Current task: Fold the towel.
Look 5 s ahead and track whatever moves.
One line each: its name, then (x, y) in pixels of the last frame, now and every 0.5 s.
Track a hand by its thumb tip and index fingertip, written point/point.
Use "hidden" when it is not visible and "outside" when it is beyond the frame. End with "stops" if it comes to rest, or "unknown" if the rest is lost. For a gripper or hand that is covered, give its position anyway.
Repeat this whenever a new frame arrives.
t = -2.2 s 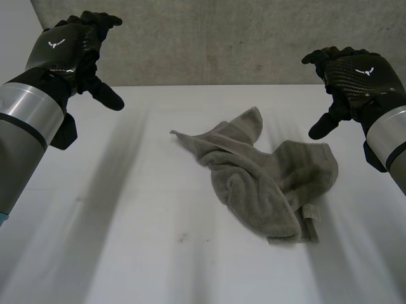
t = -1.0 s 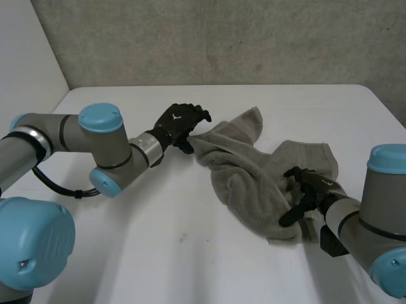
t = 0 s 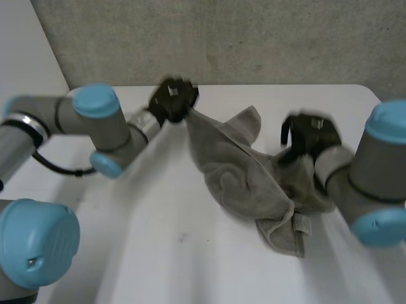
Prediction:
gray towel: (254, 174) (211, 139) (200, 146) (197, 147) (197, 146) (194, 144) (190, 143) (206, 161) (224, 104) (226, 119) (220, 157)
left black robot hand: (187, 115)/(192, 108) (148, 24)/(154, 20) (128, 76)/(135, 70) (116, 82)/(124, 76) (111, 84)/(120, 77) (110, 87)/(119, 80) (110, 91)/(119, 84) (108, 123)/(116, 117) (98, 77)/(105, 68) (104, 117)/(112, 108) (114, 150)/(121, 143)
right black robot hand: (280, 163)/(284, 143) (289, 88)/(287, 61) (230, 222)/(216, 175) (202, 225)/(191, 187) (202, 214)/(192, 186) (224, 178)/(215, 161) (257, 133)/(250, 123) (315, 130)/(306, 122) (340, 74)/(330, 63) (342, 126)/(330, 114) (315, 205)/(297, 166)

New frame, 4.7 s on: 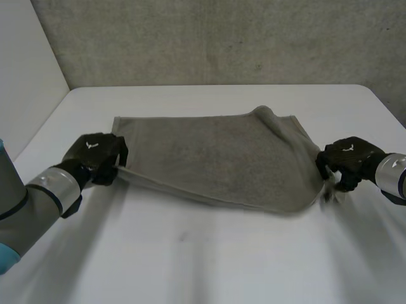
gray towel: (222, 160) (219, 155) (219, 155) (221, 157) (219, 155) (217, 154) (213, 134) (213, 168) (212, 110) (176, 105) (140, 106)
left black robot hand: (114, 174)/(122, 166) (114, 134)/(121, 127) (111, 133)/(118, 127) (110, 134)/(117, 127) (110, 135)/(117, 129) (111, 137)/(118, 130) (98, 124)/(107, 117) (86, 120)/(96, 110) (96, 43)/(105, 32) (95, 87)/(103, 78) (97, 56)/(108, 43)
right black robot hand: (338, 187)/(325, 177) (299, 216)/(277, 158) (311, 203)/(306, 177) (338, 209)/(328, 181) (330, 204)/(321, 182) (322, 199)/(315, 184) (367, 105)/(356, 98) (376, 103)/(363, 95) (347, 38)/(339, 28) (311, 107)/(301, 87) (254, 161)/(242, 102)

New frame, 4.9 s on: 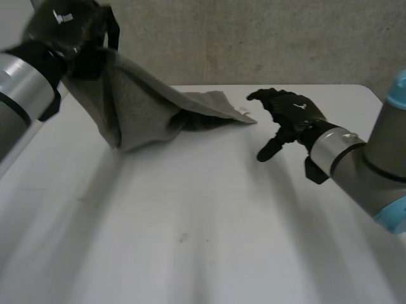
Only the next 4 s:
gray towel: (143, 105) (129, 112) (128, 116) (148, 114) (211, 152) (213, 73) (211, 91) (214, 142) (216, 182)
left black robot hand: (103, 61)/(113, 49) (76, 33)/(88, 19) (56, 18)/(69, 2) (44, 24)/(59, 7) (82, 101)/(93, 90) (82, 24)/(92, 22) (84, 50)/(95, 47) (90, 112)/(100, 106) (95, 162)/(105, 153)
right black robot hand: (261, 158)/(249, 98) (228, 175)/(217, 119) (233, 154)/(224, 111) (296, 76)/(286, 56) (343, 116)/(327, 103) (360, 26)/(346, 23) (356, 51)/(342, 47) (349, 114)/(334, 106) (344, 165)/(327, 153)

